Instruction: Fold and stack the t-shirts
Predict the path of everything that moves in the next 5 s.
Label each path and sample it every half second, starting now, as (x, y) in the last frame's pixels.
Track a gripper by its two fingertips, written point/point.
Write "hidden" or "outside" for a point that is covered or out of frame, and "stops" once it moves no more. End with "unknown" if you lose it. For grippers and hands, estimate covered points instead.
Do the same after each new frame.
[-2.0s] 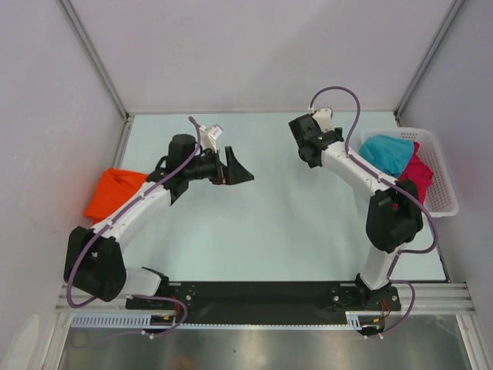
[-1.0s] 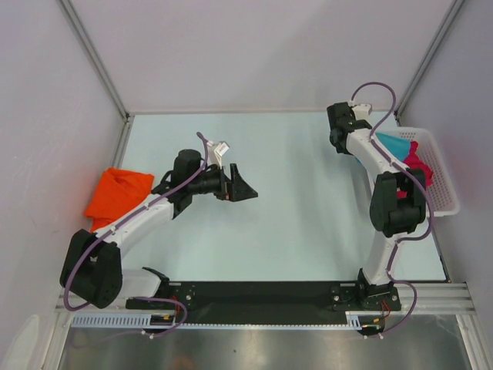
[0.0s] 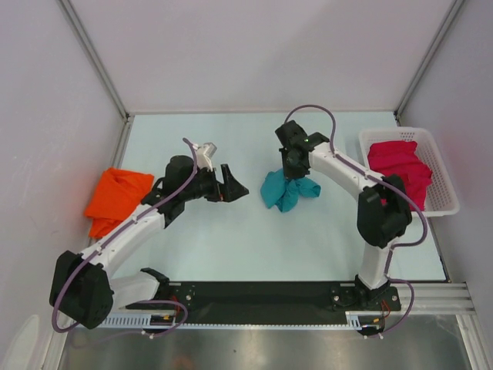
teal t-shirt: (287, 190) (288, 188) (289, 180) (279, 167) (266, 153) (274, 163) (284, 181) (286, 180) (287, 180) (289, 177) (236, 203)
robot's left gripper: (230, 189)/(248, 191) (236, 201)/(254, 199) (246, 209)/(263, 208) (247, 210)/(264, 209) (243, 208)/(261, 206) (240, 205)/(259, 204) (247, 205)/(265, 205) (272, 212)/(291, 218) (282, 208)/(289, 210) (273, 202)/(273, 202) (220, 163)/(220, 163)
robot's right gripper: (290, 178)/(291, 178) (287, 172)/(291, 171) (289, 157)/(289, 157) (281, 124)/(281, 124) (254, 127)/(254, 127) (279, 144)/(279, 144) (281, 168)/(281, 168) (288, 164)/(288, 164) (291, 160)/(291, 160) (296, 160)/(296, 160) (288, 160)/(299, 159)

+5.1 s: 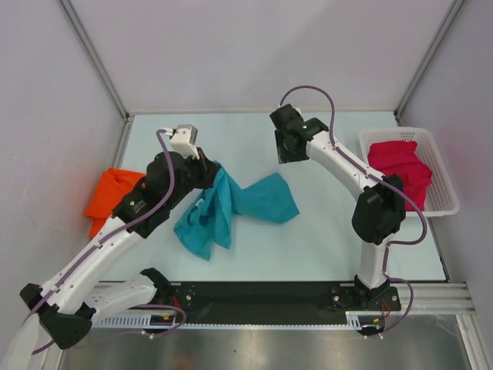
teal t-shirt: (230, 207) (233, 213) (226, 211) (223, 210) (218, 206) (214, 193) (217, 175) (227, 170) (233, 169) stops
robot's left gripper: (219, 165)/(219, 165) (216, 179)/(216, 179) (180, 172)/(180, 172) (169, 176)/(169, 176) (162, 178)/(162, 178) (162, 169)/(162, 169) (151, 147)/(151, 147) (177, 163)/(177, 163) (175, 135)/(179, 130) (176, 164)/(191, 148) (201, 177)/(218, 165)
robot's right gripper: (286, 161)/(297, 159) (274, 201)/(284, 198) (274, 213)/(283, 211) (274, 217)/(280, 216) (281, 198)/(281, 198) (286, 167)/(286, 167) (302, 149)/(302, 149) (299, 165)/(299, 165) (287, 139)/(288, 139) (291, 157)/(298, 156) (289, 174)/(296, 173)

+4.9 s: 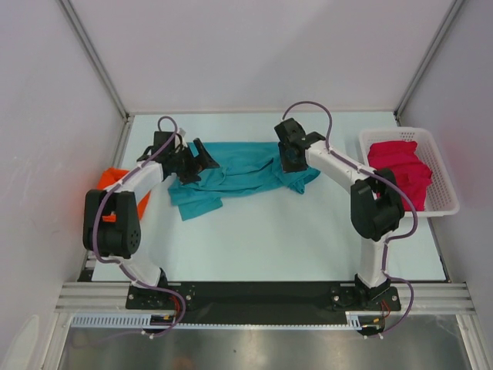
teal t-shirt: (234, 172) (234, 172) (234, 172) (234, 172) (234, 172) (236, 170) (235, 150) (236, 175) (246, 208) (246, 181) (247, 181)
robot's left gripper: (201, 178)/(218, 166) (202, 181)/(219, 169) (210, 173)/(210, 173) (194, 180)/(212, 170) (205, 181)/(206, 180) (202, 149)/(202, 149) (144, 99)/(144, 99) (126, 112)/(126, 112) (177, 132)/(177, 132) (183, 116)/(184, 115) (179, 138)/(195, 124)
robot's right gripper: (288, 171)/(295, 170) (288, 175)/(294, 175) (287, 185)/(293, 184) (287, 186)/(292, 185) (288, 184)/(288, 184) (300, 156)/(300, 156) (337, 102)/(337, 102) (367, 114)/(367, 114) (323, 151)/(323, 151) (317, 132)/(317, 132) (316, 140)/(330, 141)

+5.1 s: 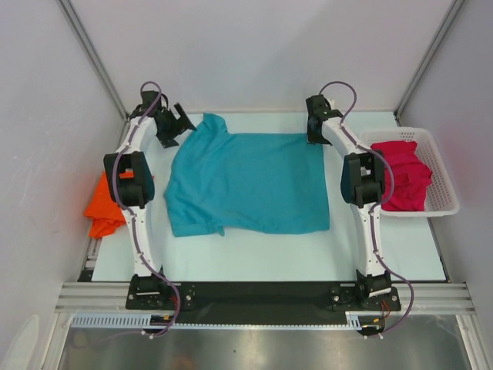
robot's left gripper: (180, 143)/(196, 130) (192, 185)/(213, 176) (187, 233)/(209, 223) (182, 240)/(204, 227) (190, 233)/(210, 220) (204, 223)/(205, 222) (186, 239)/(207, 226) (190, 233)/(210, 219) (207, 225)/(207, 225) (201, 215)/(201, 215) (200, 219)/(200, 219)
robot's right gripper: (316, 143)/(330, 144) (309, 171)/(325, 171) (308, 196)/(324, 197) (308, 196)/(324, 196) (309, 195)/(325, 196) (310, 196)/(326, 197) (311, 200)/(326, 200) (311, 200)/(326, 200) (311, 200)/(326, 200) (311, 204)/(326, 204) (314, 218)/(330, 218)

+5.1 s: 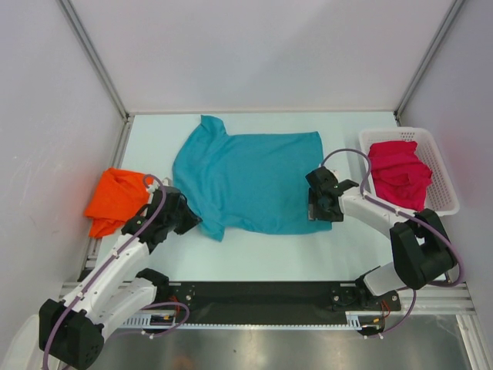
teal t-shirt: (248, 182) (248, 182) (248, 182) (248, 182) (248, 182) (247, 181) (246, 180) (247, 173) stops
robot's left gripper: (200, 220)/(200, 220) (200, 222)/(200, 222) (200, 222)/(200, 222) (200, 222)/(200, 222) (199, 223)/(199, 223) (197, 222)/(197, 222) (198, 218)/(198, 217) (192, 203)/(193, 203) (196, 188)/(200, 184) (181, 185)/(196, 173) (184, 216)/(199, 204)
robot's right gripper: (314, 219)/(330, 220) (316, 227)/(331, 227) (321, 230)/(321, 230) (318, 229)/(327, 230) (320, 228)/(332, 229) (326, 229)/(326, 229) (326, 210)/(326, 210) (328, 198)/(328, 198) (321, 180)/(323, 181) (321, 172)/(328, 173) (314, 182)/(322, 183)

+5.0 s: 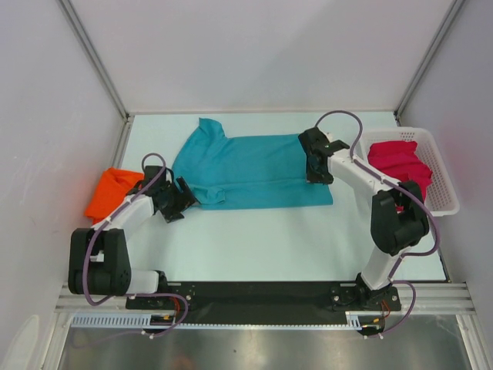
robot's left gripper: (184, 216)/(199, 204) (185, 209)/(200, 198) (190, 206)/(199, 200) (193, 205)/(197, 202) (194, 197)/(194, 197) (194, 178)/(194, 178) (195, 160)/(196, 159) (184, 181)/(195, 173) (173, 199)/(186, 191) (176, 200)/(177, 199) (177, 199)/(177, 199)
robot's right gripper: (314, 182)/(322, 183) (312, 185)/(320, 185) (312, 185)/(320, 186) (313, 186)/(320, 186) (313, 187)/(320, 187) (314, 187)/(321, 187) (319, 187)/(327, 187) (322, 189)/(329, 189) (319, 195)/(327, 195) stops

